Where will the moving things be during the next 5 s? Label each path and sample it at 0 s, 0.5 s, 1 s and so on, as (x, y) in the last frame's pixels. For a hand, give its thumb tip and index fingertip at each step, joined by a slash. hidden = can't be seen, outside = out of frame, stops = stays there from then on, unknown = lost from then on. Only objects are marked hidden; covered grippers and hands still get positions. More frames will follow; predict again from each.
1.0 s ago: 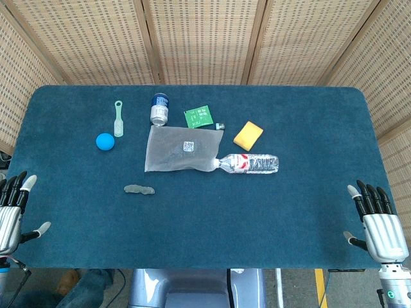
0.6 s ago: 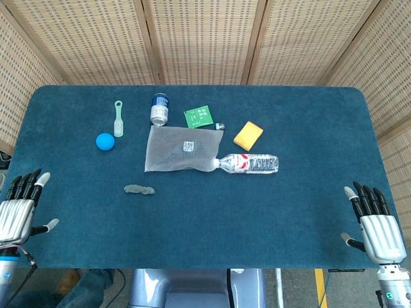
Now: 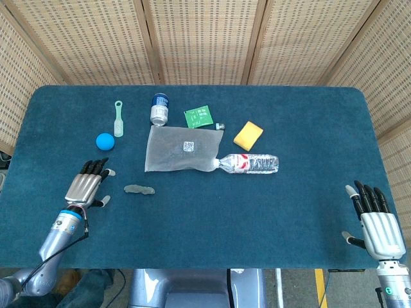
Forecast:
grey putty strip: (139, 189) (139, 189) (139, 189) (139, 190) (140, 190) (141, 192) (141, 189) (152, 179) (188, 172) (213, 171) (221, 171)
left robot hand: (109, 197)/(114, 174) (123, 194)/(126, 180) (131, 191)/(134, 178) (132, 192)/(134, 180) (134, 193)/(135, 185) (134, 195)/(135, 188) (134, 193)/(135, 187) (145, 185)/(146, 178) (181, 178)/(182, 171) (207, 177)/(207, 170) (216, 177)/(215, 170)
right robot hand: (343, 232)/(347, 186) (343, 232)/(347, 186) (343, 232)/(347, 185) (344, 232)/(349, 185) (343, 232)/(348, 185) (343, 232)/(348, 185) (343, 232)/(348, 185) (337, 227)/(341, 180) (315, 208)/(319, 161) (282, 191)/(281, 156) (254, 186)/(251, 159)

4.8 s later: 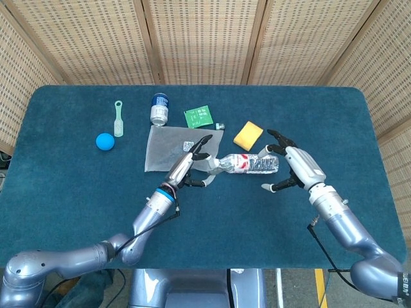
grey putty strip: (219, 170) (223, 172) (227, 174) (230, 175) (231, 175) (231, 176) (229, 176) (227, 170) (222, 163) (232, 159) (258, 161)
left robot hand: (214, 176)/(213, 169) (218, 178)/(218, 171) (221, 180)/(220, 173) (224, 182)/(223, 174) (225, 182)/(224, 175) (225, 182)/(225, 175) (223, 181)/(223, 175) (211, 175)/(210, 170) (181, 165)/(181, 160) (123, 147)/(123, 142) (85, 138)/(85, 133)
right robot hand: (262, 185)/(259, 157) (241, 187)/(239, 162) (237, 181)/(236, 164) (234, 179)/(234, 165) (234, 179)/(233, 167) (235, 178)/(234, 169) (232, 178)/(232, 172) (239, 171)/(239, 164) (247, 167)/(248, 159) (259, 166)/(262, 157) (268, 165)/(270, 158)

